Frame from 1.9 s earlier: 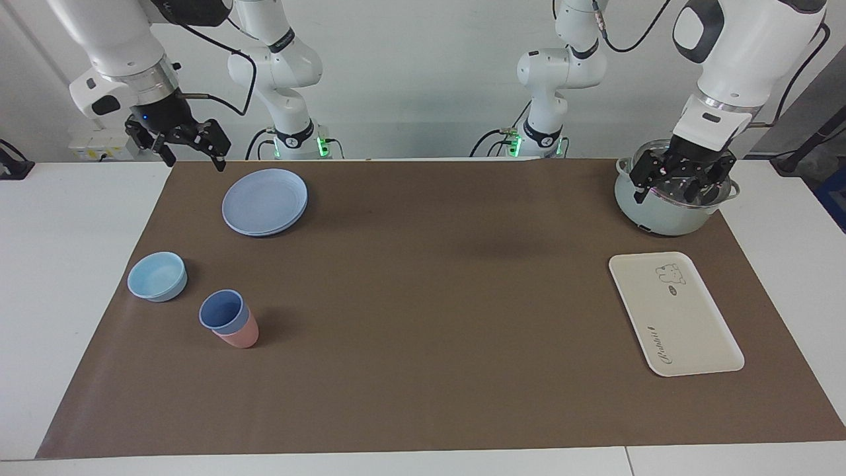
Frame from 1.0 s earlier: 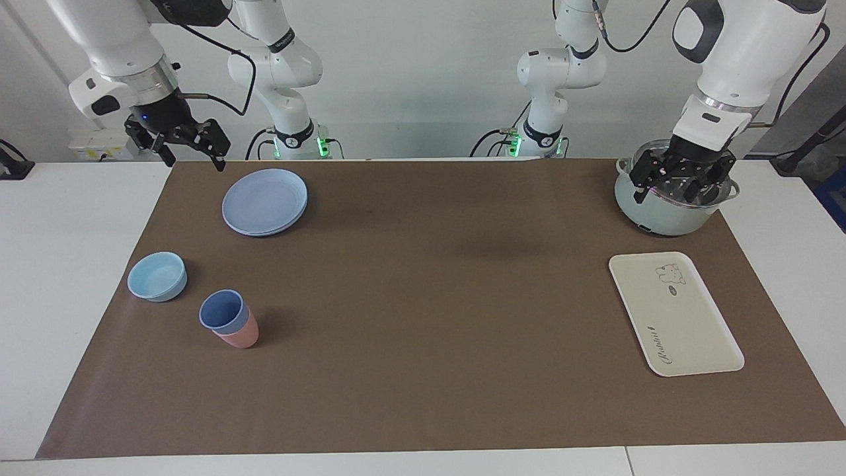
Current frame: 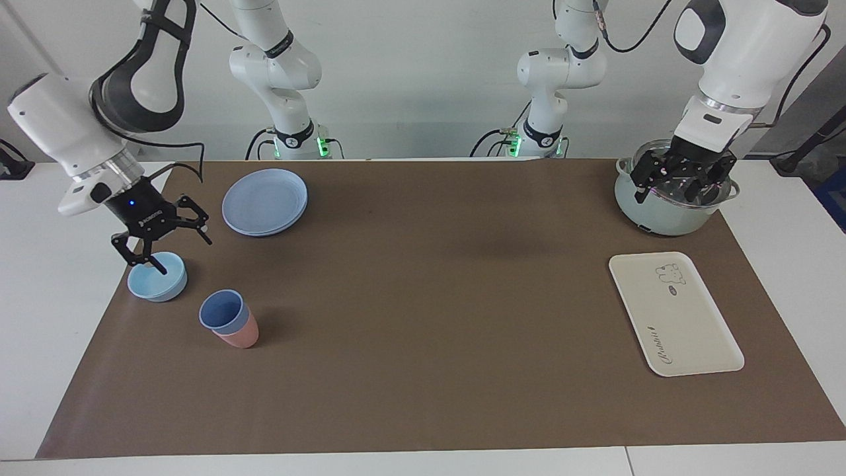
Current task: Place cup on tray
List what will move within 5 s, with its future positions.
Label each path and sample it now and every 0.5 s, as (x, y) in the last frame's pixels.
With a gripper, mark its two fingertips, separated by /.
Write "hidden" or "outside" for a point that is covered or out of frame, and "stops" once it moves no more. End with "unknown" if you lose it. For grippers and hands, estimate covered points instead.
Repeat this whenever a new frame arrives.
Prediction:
blue cup: (226, 316) (226, 316) (228, 315) (229, 315) (231, 316) (229, 310) (277, 256) (354, 233) (392, 204) stops
pink cup: (234, 325) (234, 325) (235, 325) (237, 325) (239, 325) (235, 317) (273, 260) (340, 236) (371, 209) stops
robot's left gripper: (640, 199)/(686, 198) (636, 199)/(682, 198) (639, 201)/(669, 200) (633, 197)/(679, 195) (633, 197)/(679, 195) (639, 200)/(667, 198) (645, 201)/(653, 200) (627, 196)/(670, 193) (539, 199)/(573, 201) (467, 216)/(492, 222) (428, 227)/(451, 233)
robot's right gripper: (173, 298)/(209, 266) (204, 326)/(234, 294) (214, 335)/(245, 304) (222, 337)/(253, 305) (225, 337)/(252, 309) (220, 324)/(248, 294) (267, 274)/(296, 244) (346, 249)/(370, 223) (371, 222)/(393, 197) stops

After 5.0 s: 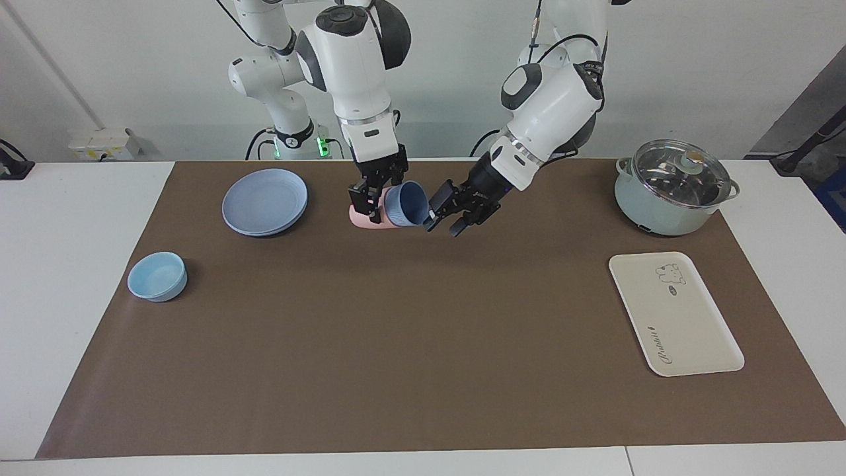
blue cup: (398, 205) (397, 206) (399, 210) (425, 206) (520, 236) (603, 257) (686, 278) (702, 303) stops
pink cup: (375, 209) (374, 209) (372, 210) (373, 210) (345, 230) (305, 267) (264, 305) (250, 311) stops
robot's left gripper: (428, 227)/(451, 232) (416, 218)/(428, 222) (424, 218)/(426, 219) (452, 212)/(454, 213) (546, 234)/(548, 235) (696, 250)/(698, 250) (725, 275)/(727, 275) (737, 302)/(739, 302) (730, 308)/(733, 307) (720, 295)/(739, 293) (714, 238)/(743, 239)
robot's right gripper: (377, 222)/(398, 198) (376, 222)/(397, 198) (372, 225)/(394, 200) (372, 224)/(394, 200) (336, 241)/(365, 216) (262, 294)/(297, 264) (247, 324)/(279, 296) (237, 323)/(265, 295) (236, 329)/(263, 302) (231, 329)/(263, 297) (211, 296)/(244, 262)

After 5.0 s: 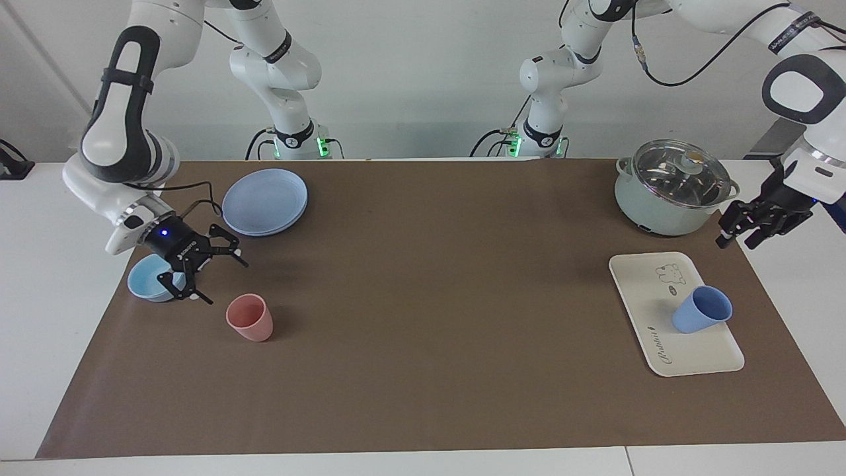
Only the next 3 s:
robot's left gripper: (719, 242)/(747, 243) (661, 204)/(696, 206) (655, 191)/(704, 193) (647, 197)/(690, 194) (647, 198)/(690, 195) (648, 198)/(691, 194) (649, 183)/(692, 180)
robot's right gripper: (213, 300)/(246, 266) (203, 259)/(239, 228) (232, 228)/(275, 210) (221, 188)/(269, 184) (173, 152)/(223, 153) (176, 156)/(226, 157) (177, 174)/(226, 175)

